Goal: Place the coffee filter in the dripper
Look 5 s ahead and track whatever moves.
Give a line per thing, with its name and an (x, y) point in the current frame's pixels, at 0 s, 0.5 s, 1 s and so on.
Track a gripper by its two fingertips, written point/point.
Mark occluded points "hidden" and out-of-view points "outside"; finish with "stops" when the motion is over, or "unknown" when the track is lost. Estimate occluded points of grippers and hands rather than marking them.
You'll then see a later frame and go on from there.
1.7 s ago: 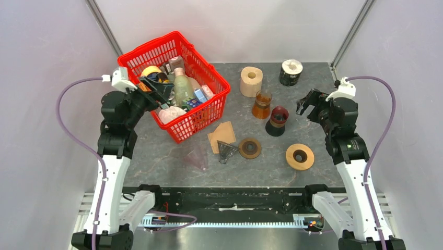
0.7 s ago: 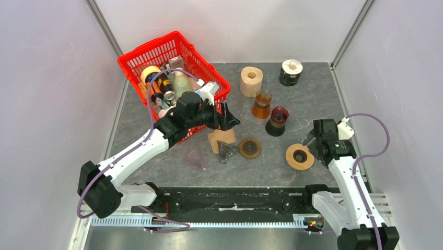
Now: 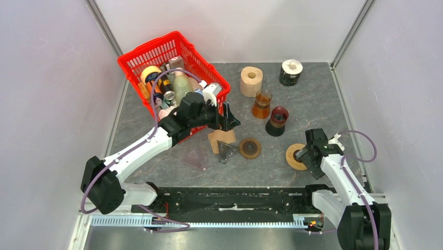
light wooden ring: (300, 157) (301, 140) (298, 117) (288, 107) (282, 105) (281, 108) stops
robot's left gripper: (225, 119)/(239, 123) (224, 118)/(239, 122) (224, 118)/(238, 121) (223, 118)/(238, 121) (224, 119)/(238, 122) (225, 120)/(239, 123) (225, 119)/(240, 123) (225, 119)/(240, 122) (218, 120)/(234, 122) (206, 129)/(222, 131) (201, 133)/(217, 134)
robot's right gripper: (301, 160)/(313, 174) (302, 160)/(308, 166) (303, 121)/(310, 127) (289, 106)/(297, 111) (288, 109)/(295, 113) (285, 112)/(293, 115) (287, 111)/(295, 114) (283, 109)/(300, 115) (278, 97)/(295, 103) (242, 130)/(252, 119) (227, 158)/(231, 146)

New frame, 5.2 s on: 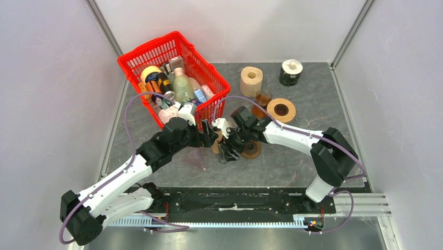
ribbed smoky glass dripper: (226, 151) (224, 151) hidden (276, 103) hidden hidden hidden hidden (282, 104) stops
robot's left gripper: (200, 133)/(216, 134) (200, 133)/(216, 134) (199, 132)/(216, 133) (201, 131)/(217, 132) (203, 131)/(219, 132) (203, 131)/(219, 132) (203, 131)/(219, 132) (203, 130)/(219, 131) (217, 107)/(233, 107) (242, 87)/(259, 88) (257, 90)/(271, 89)
robot's right gripper: (225, 160)/(228, 150) (224, 155)/(224, 155) (241, 130)/(241, 130) (274, 108)/(274, 108) (281, 106)/(281, 106) (280, 107)/(280, 107) (281, 111)/(281, 111) (278, 114)/(283, 103) (282, 98)/(304, 90) (298, 94)/(318, 102) (293, 97)/(309, 107)

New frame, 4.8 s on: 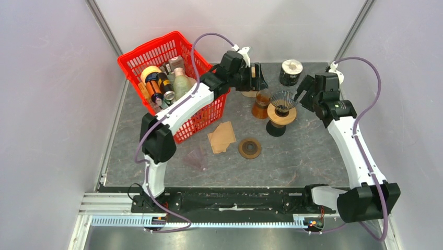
robot's left gripper: (253, 87)/(267, 87) (264, 93)/(274, 92) (272, 97)/(276, 96) (277, 98)/(277, 98) (276, 98)/(276, 98) (276, 99)/(276, 99) (274, 98)/(274, 98) (274, 98)/(274, 98) (273, 101)/(275, 100) (270, 104)/(275, 104) (265, 99)/(281, 100)
robot's right gripper: (295, 95)/(312, 105) (293, 99)/(305, 106) (293, 103)/(299, 107) (292, 104)/(292, 105) (292, 105)/(293, 105) (292, 106)/(293, 107) (290, 105)/(291, 106) (290, 104)/(291, 105) (290, 106)/(291, 107) (289, 109)/(294, 112) (286, 98)/(302, 108)

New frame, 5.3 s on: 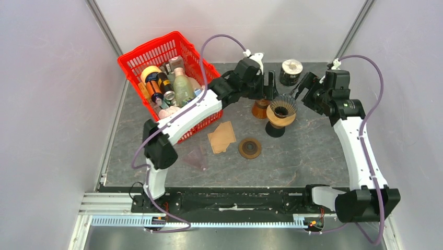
robot's left gripper: (260, 93)/(278, 95) (234, 99)/(252, 102) (217, 120)/(235, 124) (207, 134)/(223, 138) (188, 138)/(205, 139) (186, 141)/(203, 143) stops
robot's right gripper: (291, 94)/(307, 103) (294, 103)/(313, 110) (269, 126)/(288, 124) (243, 140)/(261, 132) (227, 135)/(245, 131) (224, 134)/(240, 133) (225, 132)/(238, 132) (227, 133)/(237, 133) (231, 134)/(239, 133) stops

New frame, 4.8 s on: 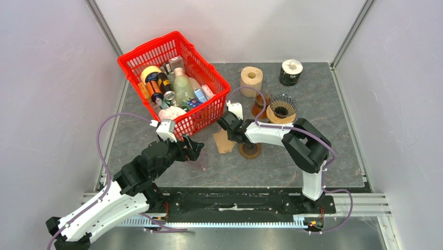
brown paper coffee filter: (224, 142) (226, 142) (226, 142) (226, 141) (226, 141) (226, 142) (227, 145) (229, 148) (229, 149) (228, 149) (224, 155)
robot's left gripper: (187, 142)/(203, 143) (186, 142)/(202, 143) (186, 142)/(202, 142) (185, 141)/(202, 142) (185, 141)/(202, 142) (185, 141)/(202, 142) (207, 138)/(220, 141) (222, 140)/(233, 143) (218, 139)/(230, 141) (220, 140)/(230, 142) (223, 139)/(223, 139)

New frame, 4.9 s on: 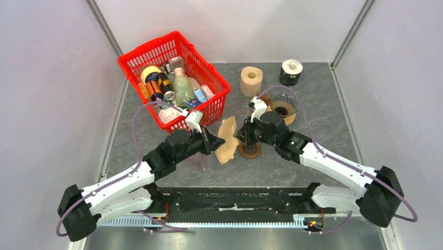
brown paper coffee filter: (228, 131) (220, 132) (230, 116) (238, 108) (241, 118) (240, 131) (236, 146) (234, 153) stops
brown paper coffee filter: (226, 149) (218, 178) stops
robot's left gripper: (224, 140)/(224, 140) (216, 140)/(216, 140) (224, 129)/(224, 129) (230, 95)/(230, 95) (232, 101)/(232, 101) (227, 138)/(227, 138) (225, 148)/(225, 148) stops
robot's right gripper: (234, 135)/(234, 135) (231, 136)/(243, 134) (244, 127)/(261, 126) (255, 121)/(270, 128) (252, 104)/(269, 108) (259, 137)/(273, 125) (244, 159)/(253, 144) (245, 158)/(255, 143) (243, 160)/(253, 145) (241, 158)/(250, 143) (245, 151)/(258, 138)

